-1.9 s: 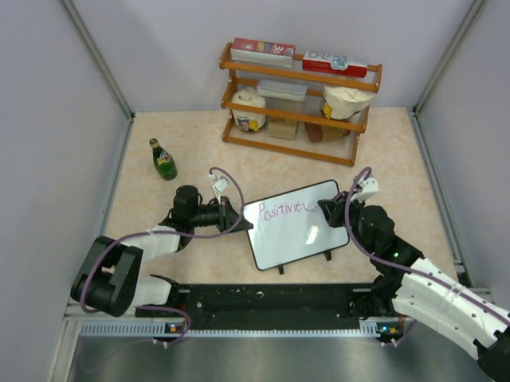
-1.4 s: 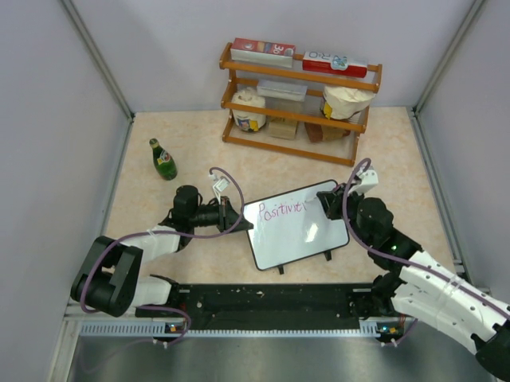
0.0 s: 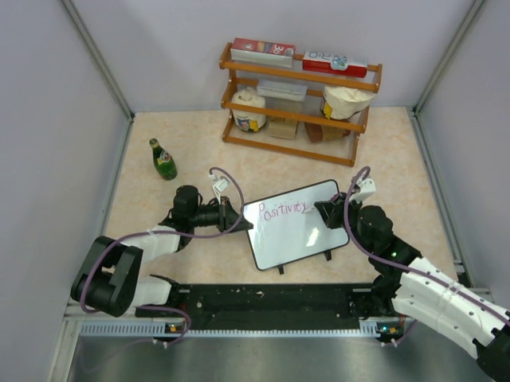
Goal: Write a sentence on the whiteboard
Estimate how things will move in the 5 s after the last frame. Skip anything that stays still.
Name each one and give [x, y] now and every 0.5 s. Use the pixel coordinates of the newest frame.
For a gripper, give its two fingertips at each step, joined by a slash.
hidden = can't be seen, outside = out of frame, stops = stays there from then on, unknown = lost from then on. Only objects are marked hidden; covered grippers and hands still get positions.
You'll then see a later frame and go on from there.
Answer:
white marker with magenta cap: [321, 204] [324, 200] [328, 195] [335, 191] [337, 190] [336, 189] [335, 187] [335, 188] [336, 194] [336, 190] [335, 185]
robot's right gripper: [318, 202]/[319, 202] [316, 206]/[317, 206] [319, 195]/[320, 195] [330, 190]/[331, 190] [331, 190]/[332, 190] [331, 188]/[332, 188] [331, 186]/[332, 186] [330, 186]/[331, 186] [332, 193]/[333, 193] [332, 186]/[333, 186] [331, 183]/[332, 183]

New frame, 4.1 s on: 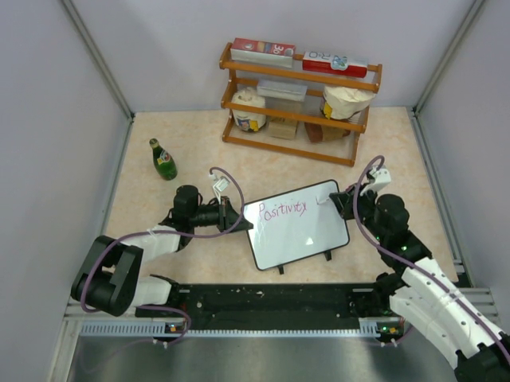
white marker with magenta cap: [336, 195] [335, 189] [335, 185] [334, 185] [335, 185] [337, 188] stops
robot's right gripper: [332, 194]/[333, 194] [332, 184]/[333, 184] [332, 183]/[333, 183] [332, 183]/[333, 183] [331, 183]/[331, 183] [334, 187]/[334, 187] stops

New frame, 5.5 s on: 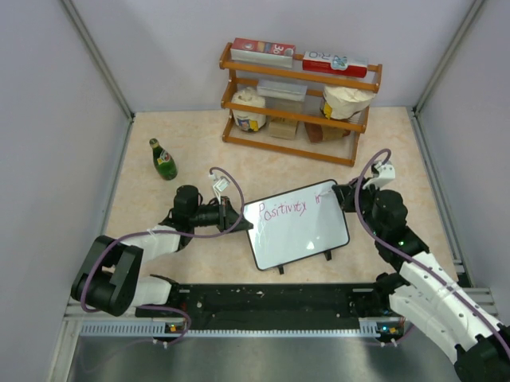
white marker with magenta cap: [338, 187] [340, 187] [342, 193] [345, 190] [324, 200] [300, 211] [278, 219] [273, 219] [274, 221] [278, 227] [281, 226]
robot's right gripper: [335, 185]/[336, 186] [338, 186]/[339, 186] [339, 192]/[339, 192] [339, 190]/[340, 190] [323, 197]/[324, 196] [294, 211]/[295, 210] [272, 218]/[273, 218] [268, 218]/[269, 217] [269, 221]/[270, 221] [273, 226]/[274, 226] [276, 226]/[277, 226]

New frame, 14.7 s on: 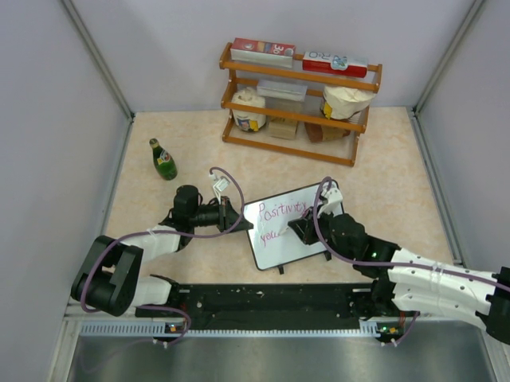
white marker with magenta cap: [295, 222] [294, 219] [293, 217] [294, 221] [295, 224] [295, 218] [296, 217] [299, 218] [303, 218] [307, 216] [310, 213]
robot's right gripper: [291, 221]/[292, 221] [290, 216]/[291, 215] [290, 216]/[291, 216] [292, 222]/[293, 221] [292, 223]/[292, 223] [292, 216]/[293, 216] [293, 215]/[293, 215] [293, 217]/[294, 217] [300, 216]/[301, 216] stops

